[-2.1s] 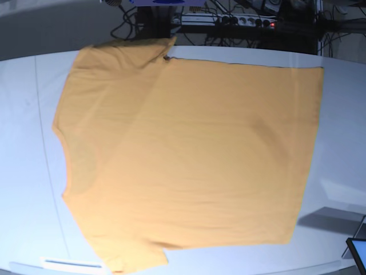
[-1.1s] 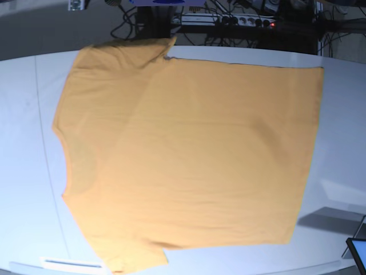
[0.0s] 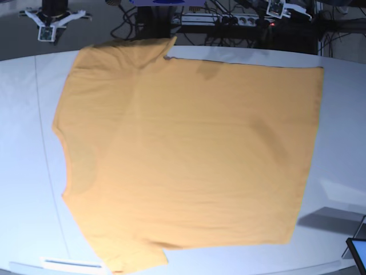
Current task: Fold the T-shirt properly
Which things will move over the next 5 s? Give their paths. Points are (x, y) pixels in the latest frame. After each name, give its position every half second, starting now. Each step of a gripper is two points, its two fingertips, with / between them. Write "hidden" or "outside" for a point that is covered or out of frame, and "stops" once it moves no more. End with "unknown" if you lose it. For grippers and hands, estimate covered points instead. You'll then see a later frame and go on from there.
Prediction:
robot's left gripper: (268, 39)/(265, 38) (275, 44)/(271, 43) (275, 53)/(271, 52) (280, 85)/(276, 84) (302, 73)/(289, 72) (305, 68)/(292, 67) (306, 69)/(292, 68) (306, 70)/(293, 69) (316, 69)/(302, 68) stops
robot's right gripper: (53, 45)/(53, 45) (52, 55)/(51, 55) (51, 70)/(50, 70) (46, 95)/(46, 95) (62, 91)/(53, 92) (40, 77)/(26, 77) (44, 72)/(30, 72) (73, 77)/(60, 79) (79, 73)/(67, 74) (94, 79)/(82, 81) (88, 78)/(87, 78)

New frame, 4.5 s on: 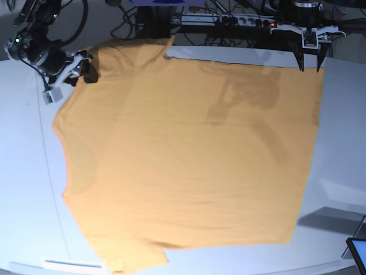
robot's left gripper: (315, 67)/(302, 67) (315, 67)/(302, 67) (330, 59)/(319, 60) (335, 52)/(320, 54) (342, 59)/(329, 62) (336, 61)/(324, 64) (327, 70)/(315, 72) (320, 75)/(308, 77) (311, 80)/(304, 81) (307, 79)/(307, 79) (307, 75)/(306, 75)
robot's right gripper: (94, 79)/(82, 81) (88, 78)/(87, 78) (89, 77)/(88, 77) (89, 76)/(88, 77) (92, 75)/(91, 75) (94, 75)/(93, 75) (94, 75)/(93, 75) (94, 75)/(93, 75) (94, 75)/(93, 75) (94, 75)/(93, 75) (86, 75)/(85, 76)

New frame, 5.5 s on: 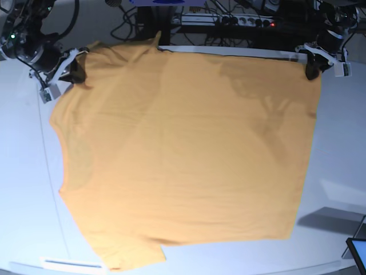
orange T-shirt: (181, 146) (184, 148) (185, 154) (189, 161) (192, 170) (192, 175) (191, 177) stops
robot's left gripper: (307, 77)/(306, 77) (324, 79)/(324, 79) (328, 88)/(328, 88) (340, 99)/(339, 99) (348, 110)/(347, 110) (350, 122)/(350, 122) (344, 138)/(344, 138) (337, 140)/(337, 140) (333, 154)/(332, 154) (331, 156)/(330, 156) (326, 164)/(325, 164)
robot's right gripper: (81, 80)/(80, 80) (78, 91)/(77, 92) (75, 110)/(74, 111) (74, 126)/(73, 127) (85, 143)/(84, 143) (91, 152)/(90, 152) (93, 149)/(92, 150) (93, 154)/(92, 154) (96, 155)/(95, 155) (107, 153)/(106, 153) (105, 156)/(104, 157)

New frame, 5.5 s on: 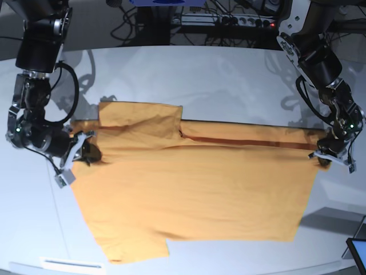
robot's left gripper: (321, 163)/(320, 163) (314, 169)/(314, 169) (330, 164)/(314, 170) (345, 173)/(318, 181) (332, 151)/(318, 151) (321, 162)/(321, 162) (314, 158)/(314, 158) (307, 162)/(307, 162) (312, 151)/(312, 151) (322, 159)/(322, 159) (319, 150)/(319, 150)
robot's right gripper: (97, 159)/(96, 159) (97, 161)/(96, 161) (101, 160)/(90, 164) (90, 168)/(75, 174) (89, 152)/(81, 156) (90, 153)/(89, 154) (96, 140)/(96, 140) (113, 132)/(113, 132) (116, 128)/(116, 129) (124, 139)/(124, 139) (131, 143)/(131, 143)

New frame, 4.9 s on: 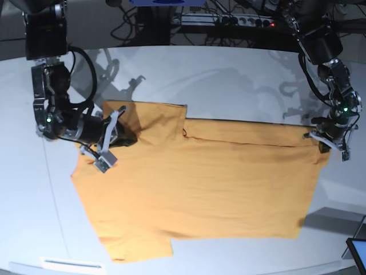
orange T-shirt: (192, 176) (192, 176) (191, 176) (190, 174) (190, 168) (190, 166) (190, 166) (190, 166) (190, 165) (189, 161) (188, 152)
robot's left gripper: (319, 150)/(319, 150) (317, 143)/(317, 143) (312, 139)/(312, 139) (310, 126)/(310, 126) (310, 118)/(310, 118) (311, 120)/(311, 120) (332, 131)/(332, 131) (318, 139)/(318, 139) (314, 131)/(314, 131) (308, 121)/(308, 121) (315, 110)/(315, 110)
robot's right gripper: (133, 142)/(133, 142) (125, 137)/(125, 137) (120, 129)/(120, 130) (118, 125)/(118, 125) (110, 114)/(110, 114) (111, 110)/(111, 110) (116, 135)/(116, 135) (109, 151)/(109, 151) (108, 137)/(107, 137) (101, 128)/(101, 128) (97, 120)/(97, 120)

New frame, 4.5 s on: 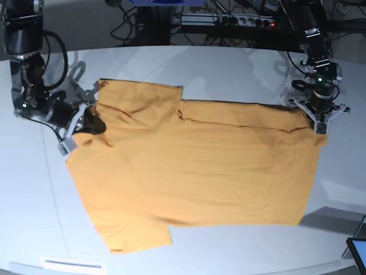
orange T-shirt: (189, 161) (188, 152) (187, 149) (186, 147) stops
robot's left gripper: (308, 121)/(308, 121) (315, 108)/(315, 108) (315, 101)/(315, 101) (314, 107)/(314, 107) (317, 109)/(317, 109) (332, 112)/(332, 112) (351, 130)/(336, 128) (356, 140)/(338, 139) (359, 134)/(341, 133) outside/(350, 140) outside/(352, 139)
robot's right gripper: (101, 128)/(101, 128) (97, 119)/(97, 119) (95, 115)/(95, 115) (79, 108)/(79, 108) (79, 107)/(78, 107) (78, 111)/(78, 111) (73, 115)/(73, 115) (47, 137)/(38, 141) (65, 174)/(55, 180) (83, 192)/(69, 195) (99, 192)/(83, 197)

